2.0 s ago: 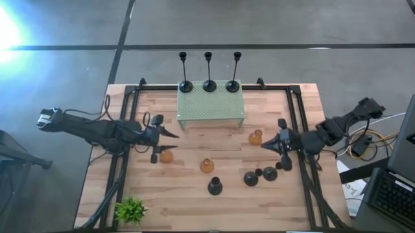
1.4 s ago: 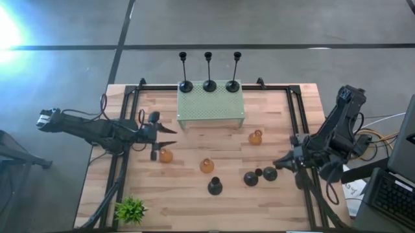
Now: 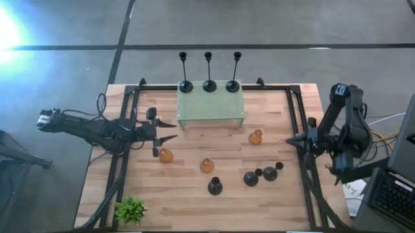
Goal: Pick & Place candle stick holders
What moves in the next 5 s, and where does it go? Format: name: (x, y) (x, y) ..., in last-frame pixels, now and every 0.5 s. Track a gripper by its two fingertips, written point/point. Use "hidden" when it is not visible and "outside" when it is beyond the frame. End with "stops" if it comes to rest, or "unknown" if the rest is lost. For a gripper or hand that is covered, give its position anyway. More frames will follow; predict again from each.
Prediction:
robot's right gripper: (286, 141)/(286, 141) (282, 131)/(282, 131) (276, 135)/(276, 135) (266, 126)/(266, 126) (265, 124)/(265, 124) (268, 125)/(268, 125) (265, 136)/(265, 136) (261, 139)/(262, 138) (257, 140)/(260, 135) (256, 140)/(259, 135) (253, 139)/(256, 133)

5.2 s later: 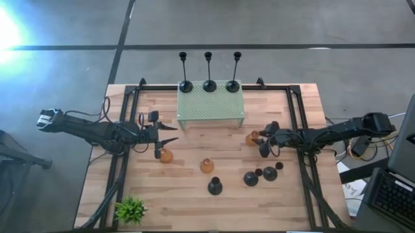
amber glass candle holder: (252, 138) (251, 139) (252, 137) (251, 133) (246, 113) (237, 102) (231, 100) (225, 97) (222, 95) (230, 97) (236, 98)
robot's right gripper: (251, 139)/(254, 134) (248, 139)/(252, 134) (249, 134)/(251, 131) (247, 132)/(249, 128) (243, 111)/(245, 107) (234, 99)/(236, 95) (231, 96)/(233, 93) (225, 93)/(227, 90) (216, 93)/(217, 90) (223, 98)/(224, 94) (234, 94)/(235, 91)

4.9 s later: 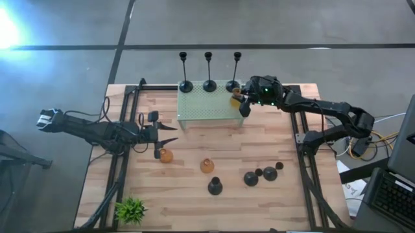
robot's left gripper: (177, 129)/(178, 138) (177, 129)/(178, 137) (177, 129)/(178, 137) (177, 129)/(178, 137) (177, 129)/(178, 137) (177, 129)/(178, 137) (177, 129)/(178, 138) (177, 129)/(178, 138) (177, 129)/(178, 138) (177, 130)/(178, 138) (169, 136)/(169, 144)
robot's right gripper: (232, 96)/(234, 92) (232, 94)/(234, 90) (232, 93)/(235, 90) (232, 94)/(234, 91) (232, 94)/(234, 90) (231, 95)/(235, 89) (232, 96)/(236, 90) (243, 99)/(247, 92) (245, 122)/(246, 116) (245, 141)/(245, 139) (245, 145)/(245, 145)

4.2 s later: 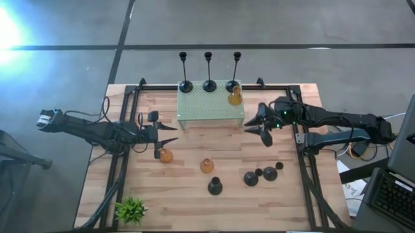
amber glass candle holder: (166, 155) (166, 155) (166, 155) (166, 155) (167, 156) (169, 156) (169, 156) (170, 157) (172, 158) (172, 158) (178, 152)
robot's left gripper: (177, 129)/(178, 138) (177, 134)/(177, 142) (162, 143)/(162, 150) (154, 151)/(156, 157) (162, 153)/(163, 159) (164, 152)/(165, 159) (169, 151)/(169, 161) (171, 152)/(171, 161) (173, 153)/(173, 159) (174, 153)/(173, 158) (178, 147)/(177, 152)
robot's right gripper: (244, 131)/(244, 126) (245, 143)/(245, 143) (245, 144)/(245, 144) (244, 143)/(244, 143) (244, 144)/(244, 144) (244, 143)/(244, 143) (244, 143)/(244, 143) (243, 142)/(243, 142) stops

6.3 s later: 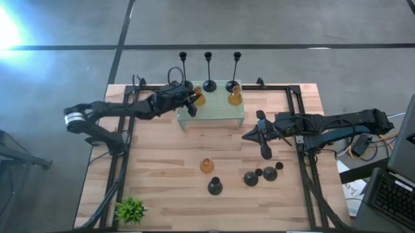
robot's left gripper: (198, 91)/(200, 94) (197, 91)/(199, 94) (196, 89)/(200, 95) (190, 86)/(195, 92) (182, 108)/(183, 117) (176, 121)/(176, 130) (173, 129)/(174, 137) (168, 133)/(170, 140) (167, 133)/(169, 140) (167, 133)/(169, 140) (171, 126)/(173, 133)

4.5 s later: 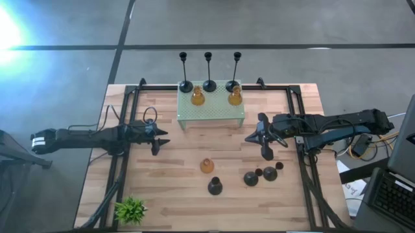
amber glass candle holder: (207, 166) (207, 166) (207, 166) (207, 166) (207, 166) (207, 166) (207, 166) (207, 166) (207, 166) (208, 157) (212, 133)
robot's left gripper: (167, 133)/(169, 140) (171, 126)/(173, 133) (174, 134)/(173, 141) (180, 149)/(176, 158) (193, 155)/(189, 164) (200, 157)/(196, 165) (207, 158)/(204, 167) (210, 162)/(207, 170) (211, 164)/(208, 170) (212, 161)/(209, 168) (212, 133)/(212, 141)

